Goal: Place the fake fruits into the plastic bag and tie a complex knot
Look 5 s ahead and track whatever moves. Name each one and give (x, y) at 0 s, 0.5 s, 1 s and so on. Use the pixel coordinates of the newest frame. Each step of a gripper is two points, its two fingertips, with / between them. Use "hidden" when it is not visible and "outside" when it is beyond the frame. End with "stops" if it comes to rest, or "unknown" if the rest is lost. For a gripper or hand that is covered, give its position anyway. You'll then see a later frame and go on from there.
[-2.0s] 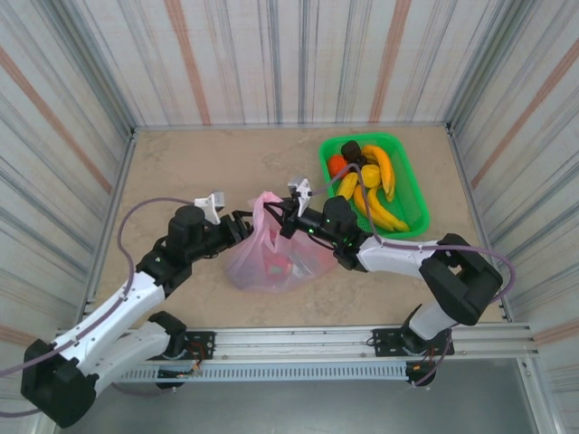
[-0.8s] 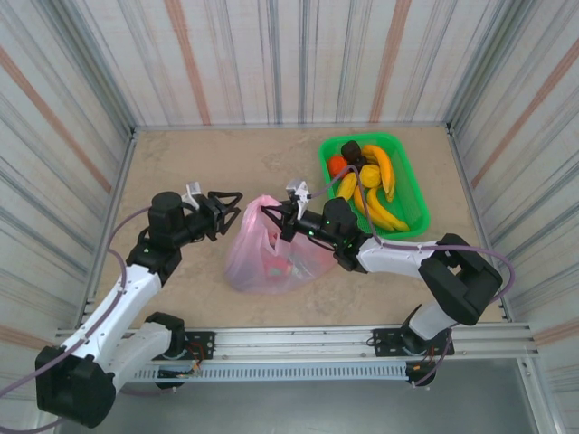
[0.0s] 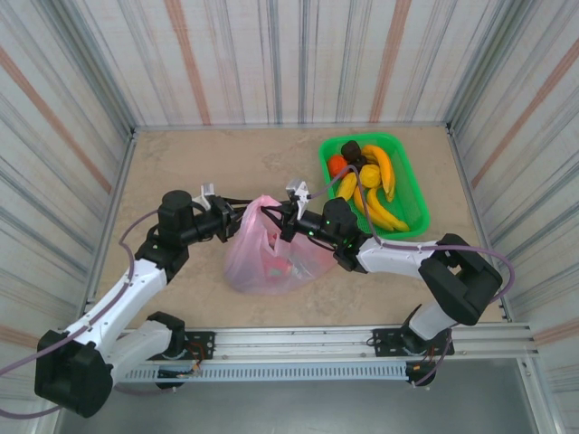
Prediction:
pink plastic bag: (277, 252) (277, 252) (278, 251) (278, 251) (279, 251) (280, 250) (280, 250) (280, 250) (280, 248) (280, 244) (281, 241)
robot's left gripper: (253, 209)/(254, 204) (255, 206)/(255, 205) (254, 205)/(254, 205) (254, 205)/(254, 205) (254, 206)/(254, 206) (254, 206)/(254, 206) (254, 206)/(254, 206) (253, 207)/(253, 207) (245, 200)/(245, 200) (239, 198)/(239, 198) (233, 200)/(233, 200)
robot's right gripper: (261, 207)/(261, 207) (261, 207)/(261, 207) (262, 211)/(270, 201) (290, 211)/(310, 191) (288, 197)/(309, 183) (279, 207)/(296, 194) (279, 204)/(285, 199) (280, 202)/(280, 202) (290, 202)/(290, 202) (303, 205)/(303, 205) (318, 208)/(318, 208)

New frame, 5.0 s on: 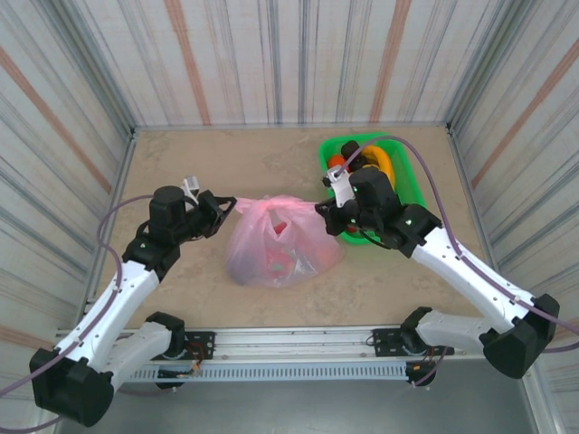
robot's left gripper: (234, 200)/(234, 200) (227, 203)/(227, 203) (216, 214)/(216, 213) (214, 221)/(215, 221) (214, 223)/(214, 223) (214, 223)/(214, 223) (212, 220)/(212, 219) (208, 221)/(212, 214) (205, 223)/(213, 210) (196, 224)/(211, 206) (172, 216)/(190, 197)
robot's right gripper: (318, 208)/(318, 208) (327, 213)/(327, 213) (335, 219)/(335, 219) (344, 226)/(344, 226) (342, 226)/(342, 226) (342, 225)/(342, 225) (339, 224)/(341, 223) (333, 223)/(348, 220) (330, 221)/(356, 215) (336, 219)/(362, 213) (367, 198)/(397, 199)

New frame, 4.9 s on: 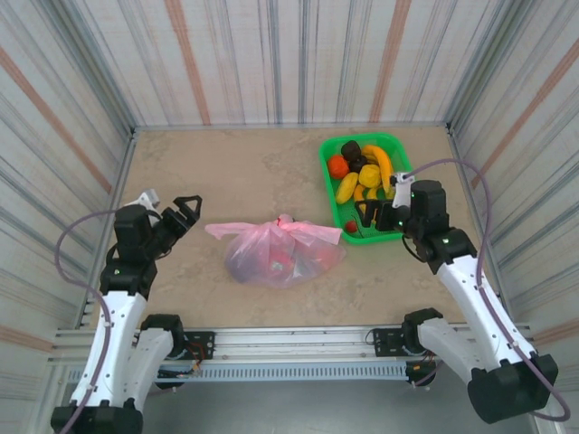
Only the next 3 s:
green plastic fruit basket: (373, 188) (373, 188) (373, 188) (370, 187) (364, 184) (357, 176) (356, 175)
robot's left gripper: (182, 218)/(199, 199) (141, 207)/(167, 189) (136, 224)/(164, 205) (140, 222)/(169, 206) (160, 214)/(190, 206) (168, 210)/(199, 207) (172, 201)/(202, 200)
robot's right gripper: (357, 204)/(386, 203) (411, 185)/(443, 195) (419, 205)/(447, 219) (410, 200)/(438, 210) (394, 201)/(424, 206) (391, 191)/(420, 194) (390, 189)/(419, 193)

